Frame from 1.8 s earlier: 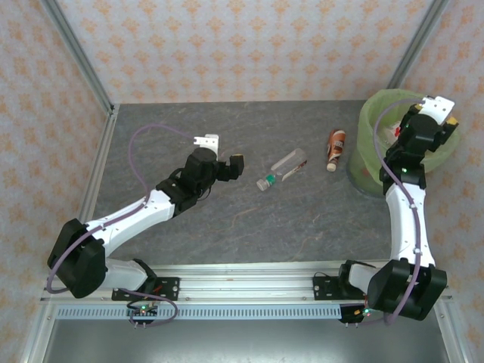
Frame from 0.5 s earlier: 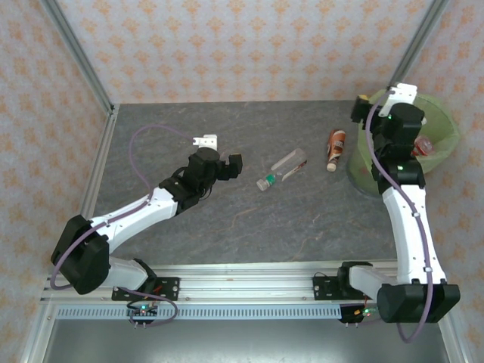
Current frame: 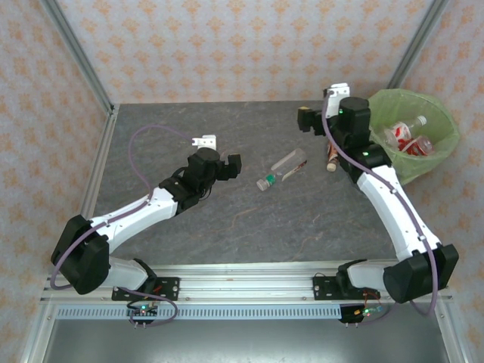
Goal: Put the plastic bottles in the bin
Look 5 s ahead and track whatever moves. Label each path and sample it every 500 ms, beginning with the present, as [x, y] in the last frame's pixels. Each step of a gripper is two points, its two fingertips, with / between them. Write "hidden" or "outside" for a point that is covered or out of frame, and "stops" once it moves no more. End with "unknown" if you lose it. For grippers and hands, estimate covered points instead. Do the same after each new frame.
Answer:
brown-labelled plastic bottle: [335, 148] [335, 148] [335, 148] hidden [335, 148] [335, 148] [335, 148] hidden [330, 126] [337, 114] [344, 103]
left gripper: [194, 158]/[235, 157] [193, 159]/[234, 157] [191, 159]/[234, 157] [191, 160]/[234, 157] [189, 160]/[233, 157] [189, 160]/[232, 158] [189, 160]/[232, 158] [190, 161]/[233, 160] [190, 161]/[233, 160] [206, 158]/[248, 161] [221, 156]/[264, 162]
right gripper: [303, 110]/[351, 113] [291, 128]/[333, 129] [311, 148]/[345, 151] [314, 157]/[345, 160] [316, 159]/[344, 164] [319, 160]/[342, 165] [321, 160]/[339, 164] [319, 157]/[337, 160] [320, 144]/[339, 146] [323, 137]/[343, 139] [327, 129]/[346, 133]

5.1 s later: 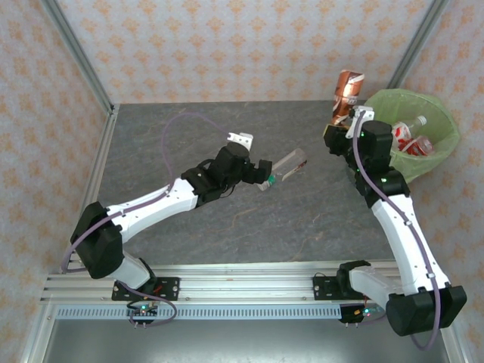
brown-labelled plastic bottle: [345, 101] [380, 94] [417, 95] [402, 112] [390, 124] [384, 129] hidden [380, 121] stops
left gripper: [225, 155]/[267, 163] [225, 157]/[268, 166] [225, 157]/[267, 164] [222, 158]/[264, 165] [220, 159]/[262, 165] [219, 159]/[261, 164] [218, 159]/[260, 163] [209, 161]/[253, 161] [203, 164]/[246, 160] stops
right gripper: [327, 128]/[347, 132] [359, 121]/[379, 126] [392, 119]/[411, 126] [383, 117]/[406, 128] [377, 111]/[411, 126] [360, 107]/[402, 123] [321, 109]/[363, 123] [281, 133]/[321, 138] [267, 151]/[302, 164] [267, 154]/[299, 174] [269, 157]/[297, 180]

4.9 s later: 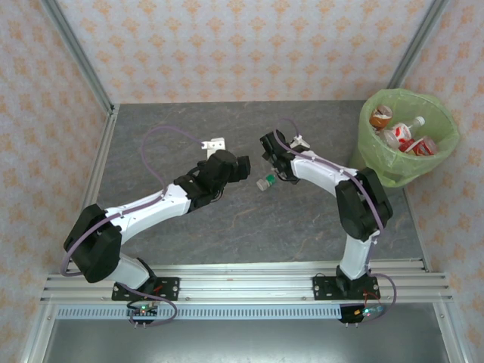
clear bottle with green neck band: [284, 168] [284, 168] [288, 170] [292, 173] [296, 166] [300, 157] [307, 148] [322, 129] [355, 110] [387, 106] [409, 109]
left gripper: [200, 164]/[244, 159] [197, 166]/[240, 161] [197, 166]/[239, 161] [197, 166]/[239, 161] [208, 165]/[246, 164] [222, 163]/[254, 167] [232, 162]/[260, 169] [236, 161]/[263, 167] stops
right gripper: [268, 157]/[296, 179] [272, 160]/[299, 181] [277, 165]/[297, 181] [279, 169]/[299, 182] [284, 161]/[304, 173] [289, 151]/[310, 162] [296, 140]/[318, 152] [309, 120]/[334, 134] [341, 100]/[367, 117] [375, 93]/[401, 111] [400, 93]/[424, 110]

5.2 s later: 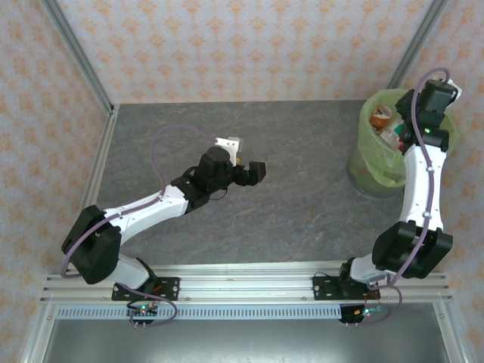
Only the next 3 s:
clear bottle with green neck band: [412, 110] [408, 120] [406, 129] stops
left gripper: [237, 160]/[265, 168] [236, 161]/[263, 168] [235, 160]/[263, 167] [209, 156]/[245, 157] [145, 151]/[188, 140] [115, 193]/[155, 180] [131, 177]/[169, 169]
right gripper: [405, 95]/[427, 112] [398, 108]/[422, 125] [393, 110]/[430, 131] [364, 96]/[408, 114] [321, 118]/[365, 129] [309, 177]/[348, 179] [315, 172]/[353, 178]

